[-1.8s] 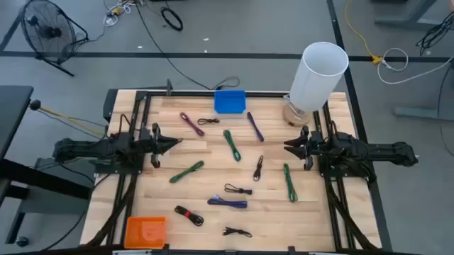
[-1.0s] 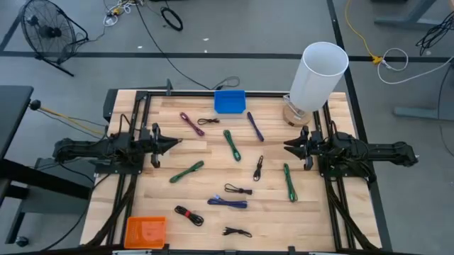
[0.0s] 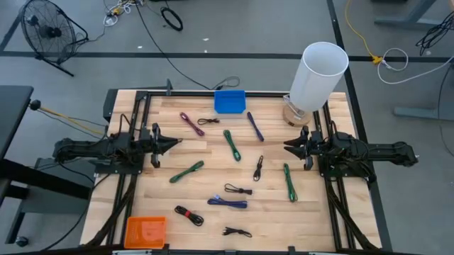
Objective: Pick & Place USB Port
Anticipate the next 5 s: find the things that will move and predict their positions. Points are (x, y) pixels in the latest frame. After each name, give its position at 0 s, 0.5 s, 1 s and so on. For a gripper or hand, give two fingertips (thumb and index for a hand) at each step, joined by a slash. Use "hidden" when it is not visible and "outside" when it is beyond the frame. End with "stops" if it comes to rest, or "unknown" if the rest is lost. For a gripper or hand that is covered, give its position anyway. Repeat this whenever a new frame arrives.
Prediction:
robot's left gripper: (178, 140)/(178, 142) (178, 140)/(178, 142) (175, 137)/(175, 139) (174, 133)/(175, 135) stops
robot's right gripper: (283, 148)/(283, 143) (286, 141)/(286, 137) (281, 124)/(281, 118) (261, 112)/(265, 107) (261, 124)/(266, 118) (256, 131)/(263, 124) (254, 132)/(263, 125) (256, 134)/(264, 127) (256, 134)/(264, 127) (254, 137)/(262, 131) (256, 135)/(256, 135)

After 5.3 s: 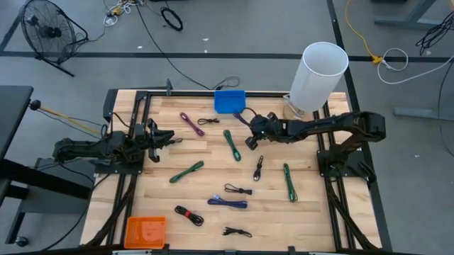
dark blue bundled cable: (246, 123) (240, 97) (230, 92) (226, 91) (227, 92) (227, 93) (230, 101) stops
robot's right gripper: (250, 128)/(251, 128) (245, 103)/(246, 102) (236, 100)/(236, 100) (234, 97)/(235, 97) (235, 98)/(235, 97) (234, 100)/(234, 100) (234, 104)/(237, 100) (230, 100)/(236, 93) (247, 128)/(251, 120) (271, 160)/(276, 152) (291, 177)/(297, 170)

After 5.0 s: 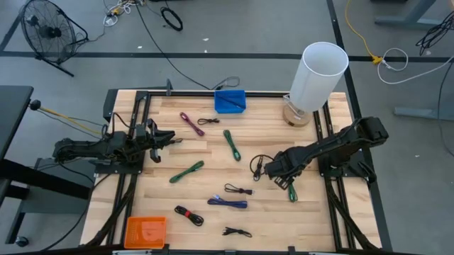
green bundled cable: (290, 183) (289, 184) (282, 175) (272, 161) (242, 121) (236, 103) (235, 100) stops
robot's right gripper: (291, 177)/(297, 170) (288, 180)/(295, 174) (287, 179)/(289, 177) (265, 159)/(265, 158) (238, 119)/(238, 118) (231, 100)/(231, 100) (231, 96)/(231, 96) (230, 95)/(230, 95) (229, 94)/(229, 94) (232, 90)/(232, 90) (233, 91)/(233, 91)

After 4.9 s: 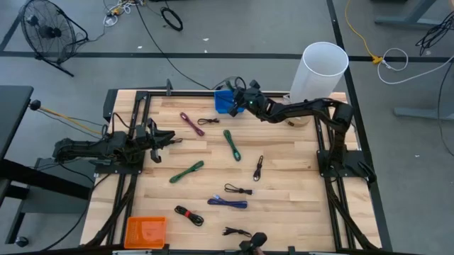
robot's right gripper: (233, 91)/(233, 90) (232, 92)/(233, 91) (227, 88)/(227, 88) (229, 91)/(229, 91) (228, 96)/(230, 93) (229, 95)/(234, 90) (223, 119)/(226, 113) (226, 153)/(228, 145) (231, 149)/(237, 139) (231, 149)/(238, 140) (232, 152)/(239, 143)

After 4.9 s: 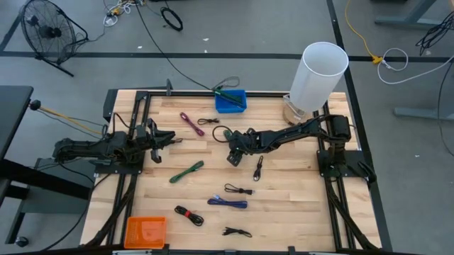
green bundled cable: (232, 145) (233, 145) (229, 140) (224, 115) (226, 104) (229, 93) (230, 86) stops
robot's right gripper: (231, 151)/(238, 143) (232, 152)/(237, 146) (231, 145)/(231, 145) (228, 114)/(228, 114) (232, 90)/(232, 89) (231, 89)/(232, 89) (233, 91)/(233, 91) stops

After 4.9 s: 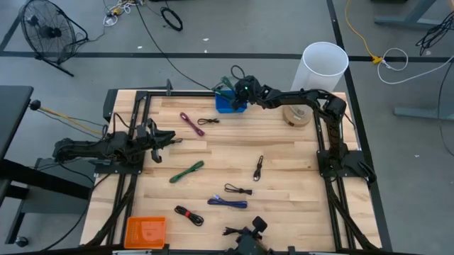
small black USB cable: (209, 121) (209, 121) (209, 121) (209, 121) (209, 121) (209, 121) (209, 121) (209, 121) (209, 121) (201, 121) (192, 120)
human hand: (254, 249)/(260, 240) (254, 249)/(259, 240) (252, 249)/(257, 241) (248, 252)/(252, 245) outside outside outside outside outside outside outside
robot's left gripper: (175, 132)/(176, 134) (175, 132)/(176, 134) (175, 132)/(176, 134) (175, 132)/(176, 134) (175, 132)/(176, 134) (178, 128)/(179, 131) (189, 111)/(193, 117) (199, 113)/(202, 119) (202, 114)/(205, 120) (201, 121)/(201, 121) (185, 123)/(185, 123)
robot's right gripper: (235, 93)/(235, 93) (233, 95)/(234, 95) (231, 96)/(235, 92) (222, 102)/(225, 97) (215, 121)/(218, 115) (208, 143)/(209, 137) stops

